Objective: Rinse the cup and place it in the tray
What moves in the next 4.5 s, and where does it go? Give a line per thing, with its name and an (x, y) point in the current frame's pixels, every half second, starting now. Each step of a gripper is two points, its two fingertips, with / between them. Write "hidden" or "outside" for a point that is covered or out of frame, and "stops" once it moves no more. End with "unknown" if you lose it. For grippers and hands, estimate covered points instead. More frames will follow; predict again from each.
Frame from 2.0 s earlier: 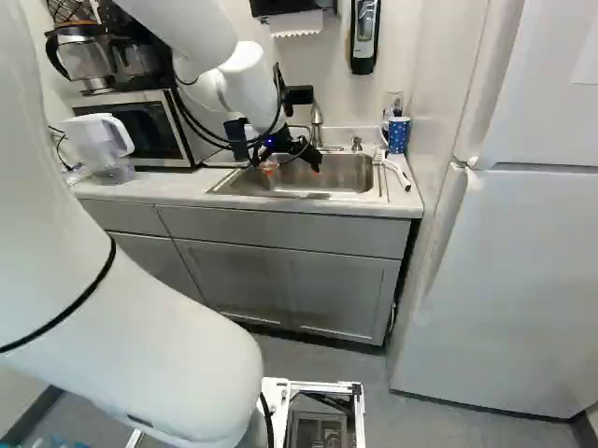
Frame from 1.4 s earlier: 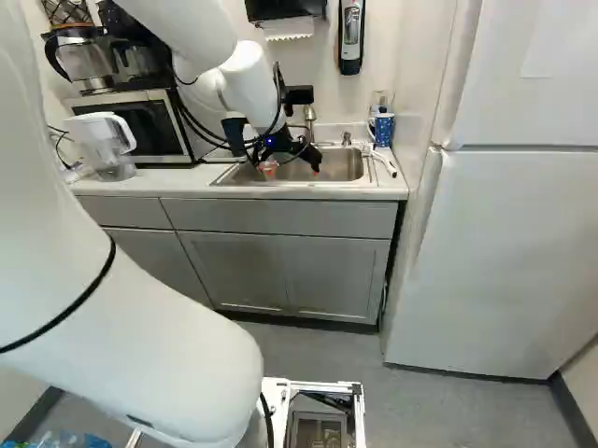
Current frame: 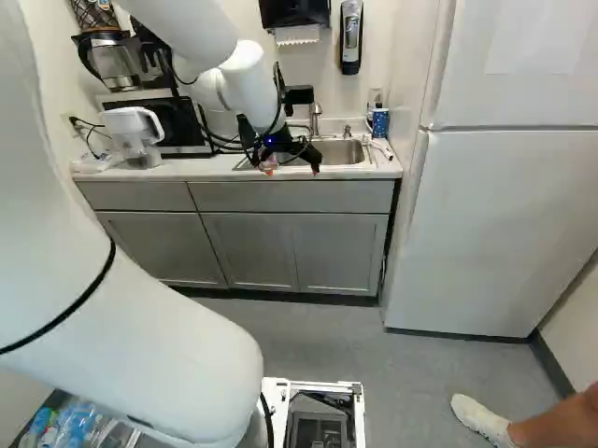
black robot gripper: (263, 168)/(316, 174) (263, 168)/(316, 174) (262, 170)/(315, 175) (261, 174)/(314, 179) (259, 180)/(312, 184) (257, 185)/(310, 189) (254, 193)/(307, 196) (250, 203)/(303, 206) (247, 211)/(300, 213) (245, 214)/(298, 217)

